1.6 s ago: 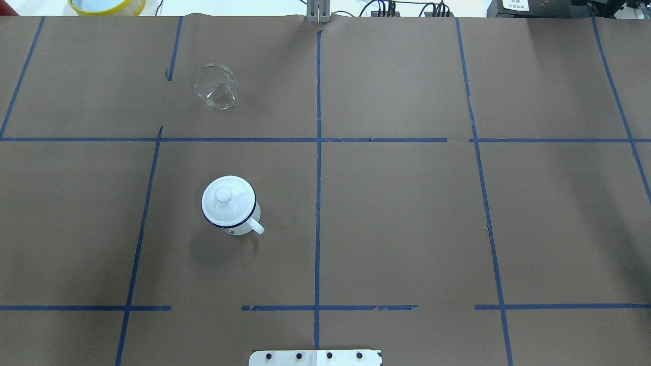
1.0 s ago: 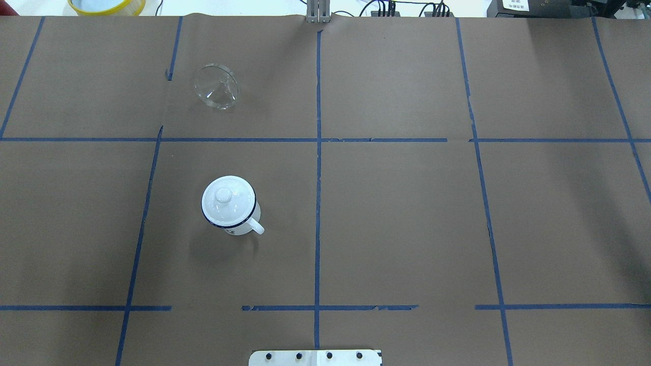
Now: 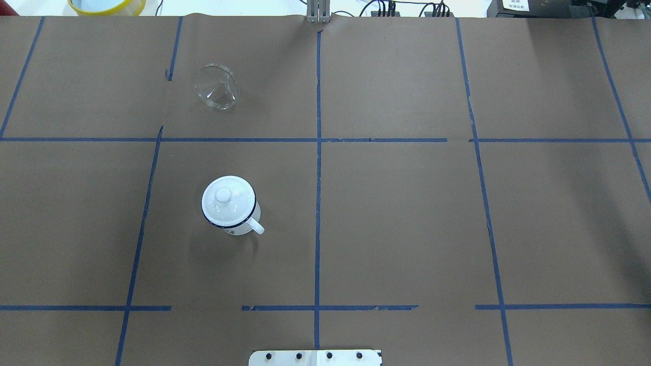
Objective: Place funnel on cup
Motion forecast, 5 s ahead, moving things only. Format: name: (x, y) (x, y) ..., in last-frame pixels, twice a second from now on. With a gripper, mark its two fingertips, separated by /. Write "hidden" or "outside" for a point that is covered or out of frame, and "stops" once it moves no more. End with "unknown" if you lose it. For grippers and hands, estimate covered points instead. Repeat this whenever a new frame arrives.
white round lid with knob: (228, 200) (228, 200) (228, 200) (228, 200) (228, 200) (228, 200) (227, 198) (180, 171) (139, 198) (159, 227) (162, 232)
robot's left gripper: outside (17, 82)/(59, 85) (145, 138)/(189, 131) (196, 190)/(240, 180) (208, 201)/(242, 194) (212, 201)/(239, 196) (216, 195)/(232, 192) (156, 167)/(174, 167) (122, 197)/(139, 198) (145, 226)/(160, 226) (149, 232)/(164, 232)

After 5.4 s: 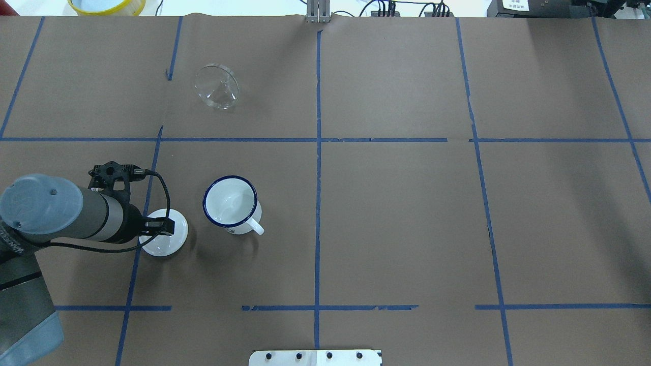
clear glass funnel: (217, 86) (217, 86) (217, 86) (217, 86) (217, 86) (217, 86) (218, 77) (227, 61) (223, 74) (200, 130) (206, 164)
robot's left gripper: (145, 231)/(169, 231) (147, 194)/(186, 184) (186, 133)/(208, 102) (204, 98)/(210, 62) (212, 87)/(215, 53) (213, 75)/(214, 52) (214, 57)/(214, 55) (223, 31)/(223, 29) (226, 45)/(226, 43) (216, 99)/(218, 98) (220, 144)/(222, 143)

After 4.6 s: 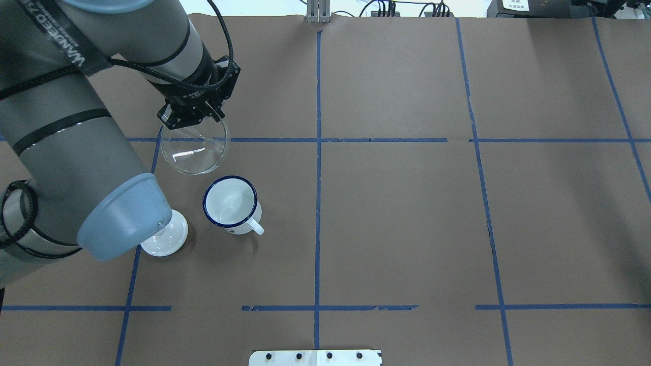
clear glass funnel: (194, 143) (210, 171) (222, 192) (227, 197) stops
robot's left gripper: (217, 115)/(218, 114) (224, 151)/(226, 150) (241, 181)/(243, 180) (248, 184)/(249, 183) (248, 184)/(249, 183) (243, 186)/(253, 182) (223, 183)/(258, 170) (115, 138)/(164, 137) outside outside outside

